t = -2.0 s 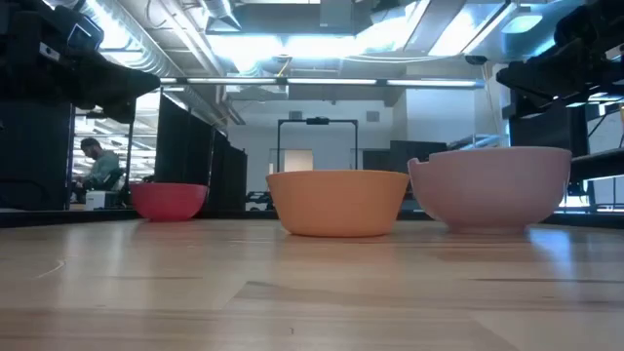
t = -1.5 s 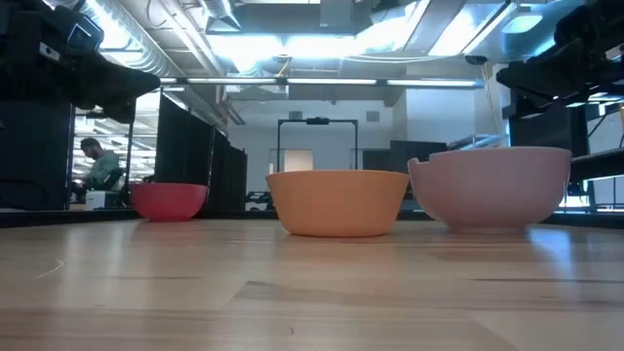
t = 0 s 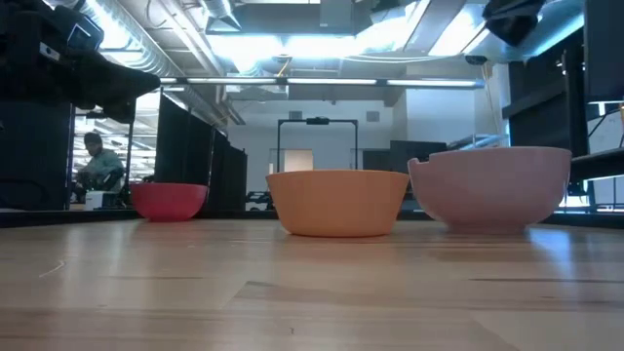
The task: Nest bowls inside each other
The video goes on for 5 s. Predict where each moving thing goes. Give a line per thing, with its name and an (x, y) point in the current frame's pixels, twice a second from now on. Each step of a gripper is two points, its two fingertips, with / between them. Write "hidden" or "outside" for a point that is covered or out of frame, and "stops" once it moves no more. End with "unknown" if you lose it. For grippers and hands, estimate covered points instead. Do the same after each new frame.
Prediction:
green bowl: hidden hidden hidden hidden hidden hidden hidden hidden (480, 113) (487, 132) (487, 161)
robot's right gripper: (484, 12)/(484, 13) outside outside outside outside outside outside (586, 64)/(586, 64) (488, 114)/(488, 114) (504, 151)/(504, 151) (501, 151)/(507, 157)

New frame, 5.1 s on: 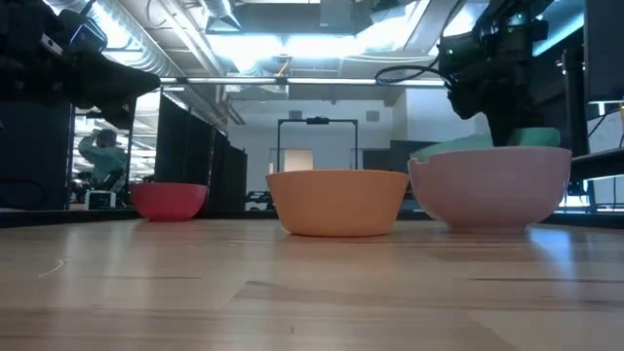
green bowl: (487, 167) (487, 179) stops
orange bowl: (337, 202) (337, 202) (337, 202) (337, 202) (337, 202) (337, 202) (337, 202) (337, 202) (337, 190) (400, 95) (431, 113)
robot's right gripper: (498, 148)/(506, 157) (476, 135)/(486, 146) (463, 157)/(472, 165) (465, 175)/(472, 183) (472, 189)/(479, 197) (458, 167)/(465, 176) (366, 114)/(374, 126) (356, 176)/(365, 182) (361, 196)/(361, 196) (393, 91)/(393, 91) (443, 126)/(443, 126)

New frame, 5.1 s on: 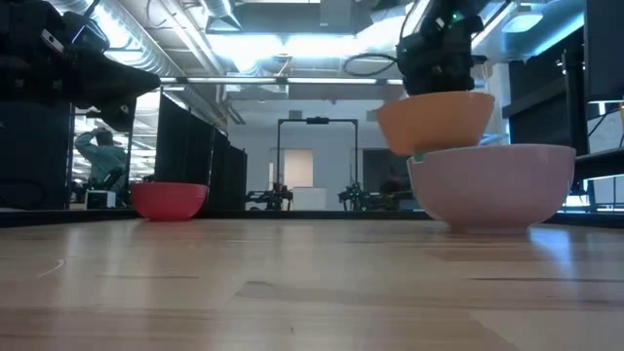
orange bowl: (435, 123) (461, 115) (487, 107) (489, 158) (489, 173) stops
red bowl: (169, 201) (169, 201) (169, 201) (169, 201) (169, 201) (169, 201) (169, 201) (169, 201) (169, 201) (170, 200) (212, 163)
robot's left gripper: (160, 84)/(160, 84) (160, 83)/(160, 83) (160, 83)/(160, 83) (160, 83)/(160, 83) (160, 83)/(160, 83) (162, 57)/(160, 54) (153, 74)/(157, 67) (178, 138)/(180, 139) (175, 173)/(179, 173) (177, 189)/(178, 189) (205, 160)/(205, 160)
robot's right gripper: (447, 132)/(447, 132) (461, 125)/(461, 125) (492, 128)/(492, 128) (489, 140)/(492, 145) (462, 117)/(472, 134) (415, 94)/(425, 113) (410, 98)/(418, 115) (412, 99)/(415, 114) (423, 102)/(425, 117) (426, 104)/(428, 118) (440, 107)/(446, 117)

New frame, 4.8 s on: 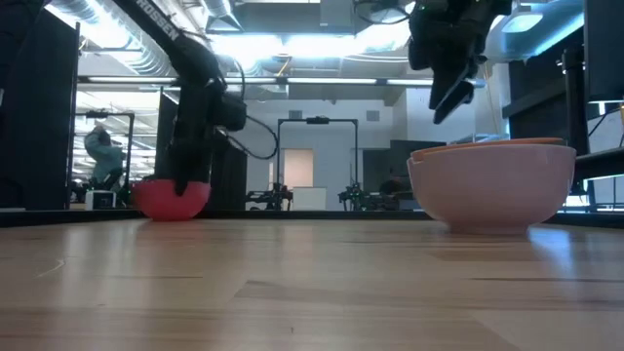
red bowl: (171, 200) (275, 108) (366, 41) (402, 72) (439, 104) (474, 133) (486, 155) (485, 163) stops
robot's left gripper: (180, 193)/(180, 193) (267, 95)/(267, 95) (375, 14)/(375, 14) (444, 68)/(444, 68) (439, 98)/(439, 98) (441, 99)/(442, 99) (429, 108)/(431, 106) (205, 28)/(187, 10) outside outside outside
robot's right gripper: (431, 108)/(435, 121) (447, 86)/(459, 98) (456, 74)/(468, 86) (461, 75)/(474, 87) (462, 76)/(475, 88) (462, 76)/(474, 88) (461, 75)/(474, 87) (461, 86)/(468, 102) (445, 72)/(448, 96) (444, 68)/(446, 93) (446, 66)/(449, 91)

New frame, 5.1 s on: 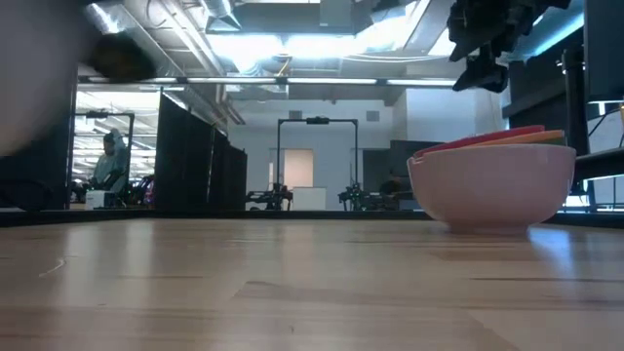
large chipped pink bowl: (491, 187) (491, 187) (491, 187) (491, 187) (491, 187) (491, 187) (491, 187) (491, 187) (485, 187) (454, 187) (424, 186)
green bowl: (492, 177) (492, 177) (492, 177) (492, 177) (492, 178) (492, 179) (491, 179) (491, 179) (485, 178) (452, 174) (421, 170)
orange bowl: (492, 172) (492, 172) (492, 172) (492, 172) (492, 173) (492, 174) (491, 175) (491, 175) (485, 173) (452, 168) (421, 164)
red bowl: (485, 163) (486, 161) (488, 160) (489, 158) (488, 160) (486, 162) (485, 165) (485, 165) (479, 163) (452, 157) (425, 153)
off-white bowl: (15, 68) (167, 85) (319, 101) (472, 118) (475, 128) (478, 137) (482, 147) (482, 147) (477, 145) (452, 140) (426, 137)
robot's left gripper: (41, 106)/(40, 106) (360, 65)/(360, 65) (422, 99)/(422, 99) (427, 127)/(427, 127) (427, 127)/(433, 122) (393, 85)/(401, 71) (259, 9)/outside outside outside outside outside
robot's right gripper: (450, 62)/(452, 88) (466, 48)/(471, 71) (474, 56)/(481, 78) (476, 57)/(483, 79) (478, 57)/(484, 79) (477, 64)/(484, 85) (473, 125)/(489, 135) (477, 128)/(496, 134) (487, 155)/(505, 158) (491, 159)/(492, 159) (444, 170)/(444, 170)

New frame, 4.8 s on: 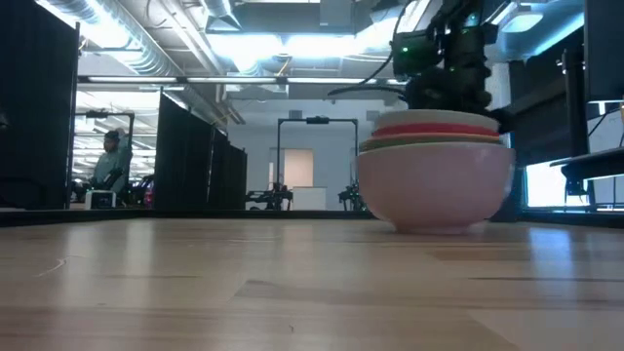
large chipped pink bowl: (436, 186) (407, 187) (379, 187) (373, 187) stops
green bowl: (432, 171) (405, 169) (379, 168) hidden hidden hidden hidden hidden hidden hidden hidden
orange bowl: (432, 165) (406, 163) (380, 162) (374, 174) stops
red bowl: (436, 153) (409, 152) (382, 150) (375, 166) (374, 170) stops
off-white bowl: (437, 137) (410, 137) (383, 136) (373, 149) (370, 154) stops
dark blue cup: (501, 196) (501, 196) (501, 196) (501, 196) (501, 196) (501, 196) (501, 196) (496, 183) (490, 166) (484, 150) (482, 152)
robot's right gripper: (462, 166)/(462, 166) (410, 166)/(410, 166) (405, 166)/(405, 166) (398, 156)/(409, 162) (425, 124)/(436, 126) (483, 137)/(494, 134) (490, 165)/(500, 163) (495, 187)/(499, 186) (484, 165)/(484, 165) (493, 132)/(493, 132) (487, 141)/(487, 141)

